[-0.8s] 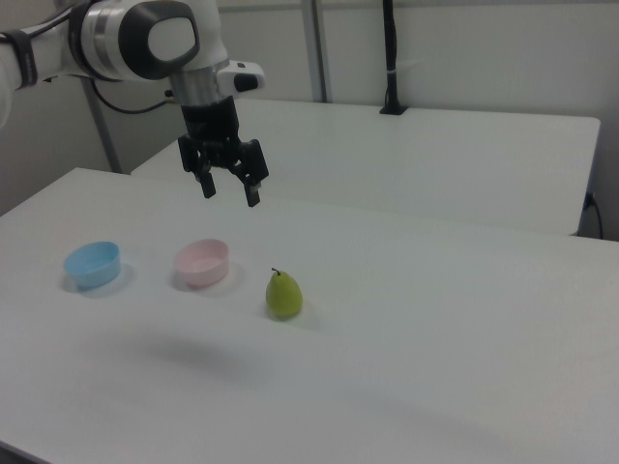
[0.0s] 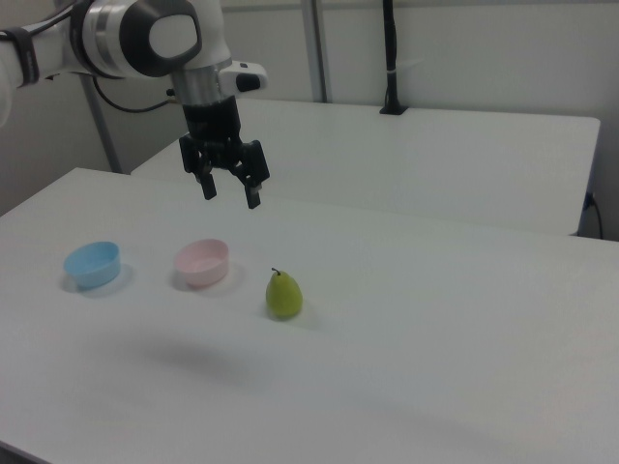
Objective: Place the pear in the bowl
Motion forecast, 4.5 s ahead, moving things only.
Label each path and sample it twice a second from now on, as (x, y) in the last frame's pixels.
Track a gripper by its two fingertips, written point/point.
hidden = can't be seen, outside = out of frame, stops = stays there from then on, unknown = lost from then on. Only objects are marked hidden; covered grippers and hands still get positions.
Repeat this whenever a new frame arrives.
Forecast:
green pear: (283, 295) (283, 295) (283, 295) (279, 284) (269, 258) (249, 236) (198, 229) (200, 246) (201, 257) (201, 256)
gripper: (255, 207)/(215, 199) (301, 243)/(259, 236) (305, 278)/(266, 274) (303, 297)/(267, 295) (306, 280)/(275, 277) (264, 237)/(236, 233) (211, 232)/(184, 228) (216, 250)/(188, 246) (219, 241)/(186, 237) (231, 197)/(196, 190)

